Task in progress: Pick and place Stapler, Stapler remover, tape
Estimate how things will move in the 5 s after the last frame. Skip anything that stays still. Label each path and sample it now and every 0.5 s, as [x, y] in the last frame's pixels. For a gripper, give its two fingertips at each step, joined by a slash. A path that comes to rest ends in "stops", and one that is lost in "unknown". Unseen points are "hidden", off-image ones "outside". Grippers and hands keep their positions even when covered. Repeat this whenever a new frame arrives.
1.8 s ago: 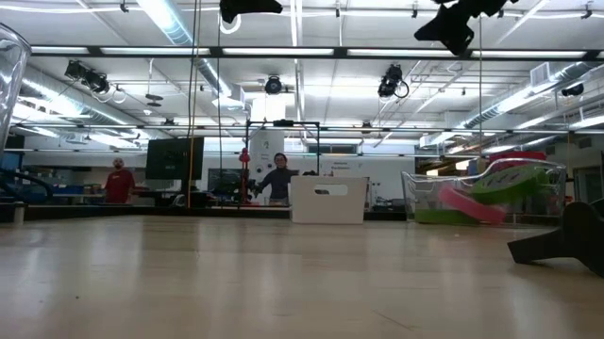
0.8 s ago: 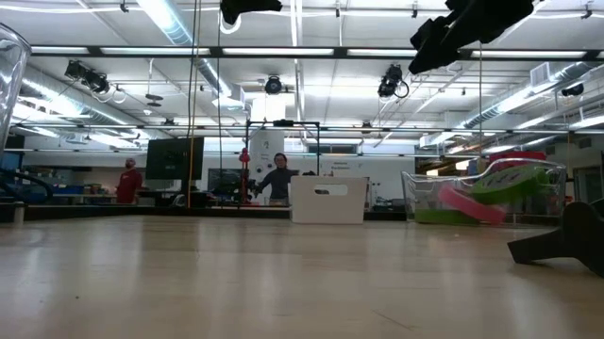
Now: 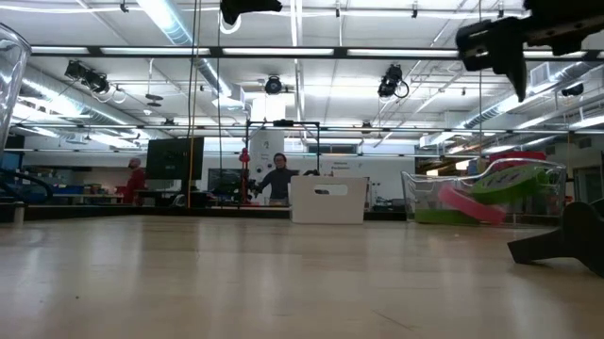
black stapler: [600, 222] [600, 222] [600, 222] [600, 222] [600, 222] [578, 212] [495, 162] [402, 92] [361, 58] [324, 55] [292, 43]
robot's right gripper: [602, 89]/[521, 101] outside/[576, 134] outside/[569, 185] outside/[582, 217] outside/[593, 233] outside [508, 177]/[487, 174] [411, 99]/[404, 99] [371, 69]/[370, 72] [333, 66]/[333, 69] [300, 47]/[302, 52]

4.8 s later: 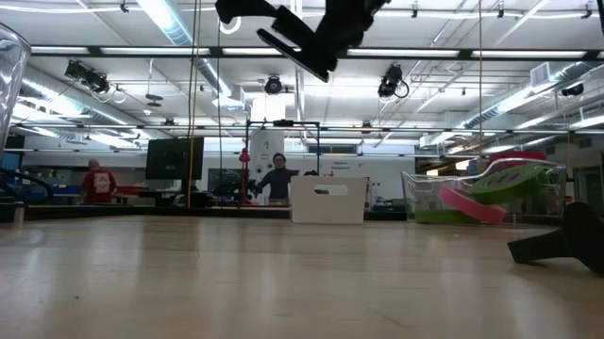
black stapler: [297, 45] [280, 39] [282, 41] [284, 43] [283, 47] [279, 51] [256, 8] hidden hidden hidden hidden
robot's left gripper: [275, 13]/outside [268, 23]/outside [282, 30]/[280, 8] [284, 23]/[282, 8] [281, 24]/[280, 14] [277, 28]/[276, 19] outside outside outside outside outside
robot's right gripper: [309, 53]/[310, 57] [292, 47]/[294, 52] [296, 51]/[297, 56] [298, 53]/[299, 58] [298, 53]/[299, 58] [296, 45]/[298, 60] outside/[318, 12] outside/[328, 5] outside/[328, 4] outside/[328, 4] [328, 2]/[330, 12]

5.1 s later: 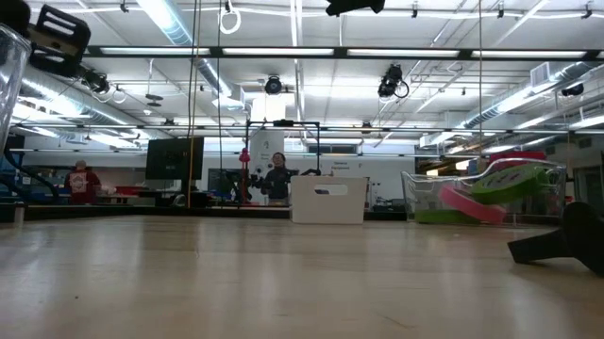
robot's left gripper: outside outside outside outside outside outside outside outside outside [234, 8]/outside [233, 10]/outside
robot's right gripper: [328, 1]/[330, 12] [328, 1]/[330, 13] [327, 1]/[330, 13] [328, 1]/[330, 13] [332, 3]/[333, 14] outside/[365, 9] outside outside/[474, 54] [516, 49]/[499, 117] [556, 132]/[528, 176] [569, 186]/[555, 211]

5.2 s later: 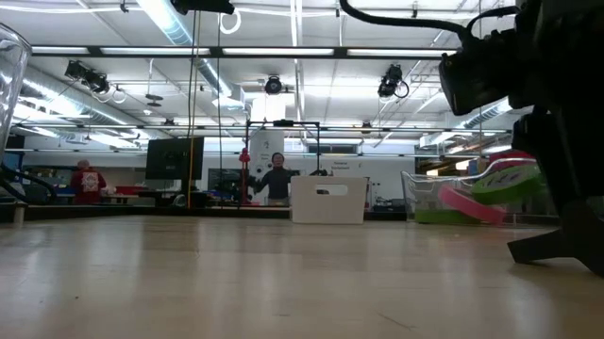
black staple remover: [570, 240] [570, 240] [575, 240] [584, 243] [585, 241] [455, 168] [366, 148] [348, 148] [334, 148] hidden hidden
robot's right gripper: [582, 196]/[564, 214] [583, 219]/[555, 233] [587, 228]/[566, 238] [595, 230]/[592, 232] [581, 222]/[581, 222] [461, 163]/[461, 163] [381, 146]/[381, 146] [346, 145]/[346, 145] [345, 144]/[345, 144] [347, 156]/[347, 156] [342, 160]/[344, 161]

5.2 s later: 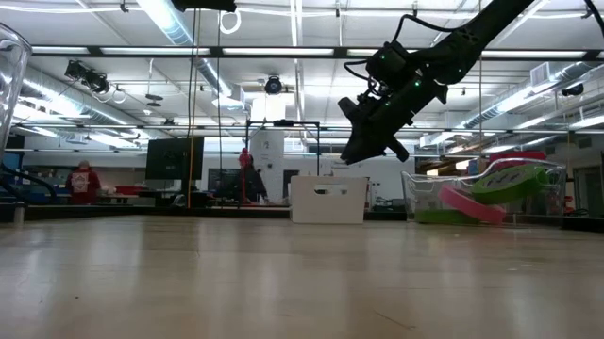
robot's right gripper: [340, 158]/[345, 161] [320, 135]/[328, 145] [305, 95]/[305, 95] [291, 60]/[291, 61] [326, 69]/[326, 69] [413, 109]/[413, 109] [455, 123]/[455, 123] [465, 121]/[465, 121] [477, 121]/[477, 121] [478, 96]/[478, 96] [482, 82]/[482, 82]

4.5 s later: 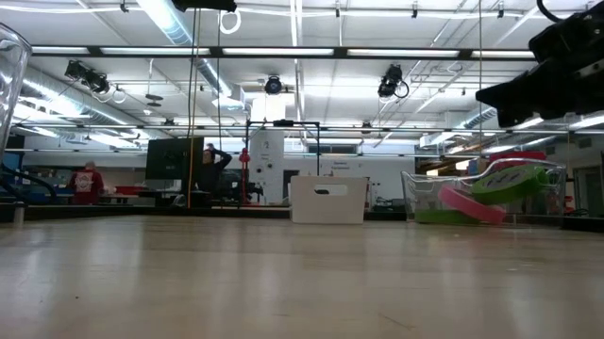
robot's left gripper: [235, 8]/outside [235, 8]/outside [235, 8]/outside [235, 8]/outside [235, 8]/outside [235, 8]/outside [235, 8]/outside [235, 7]/outside outside outside outside
robot's right gripper: [478, 96]/[478, 96] [482, 82]/[482, 82] stops

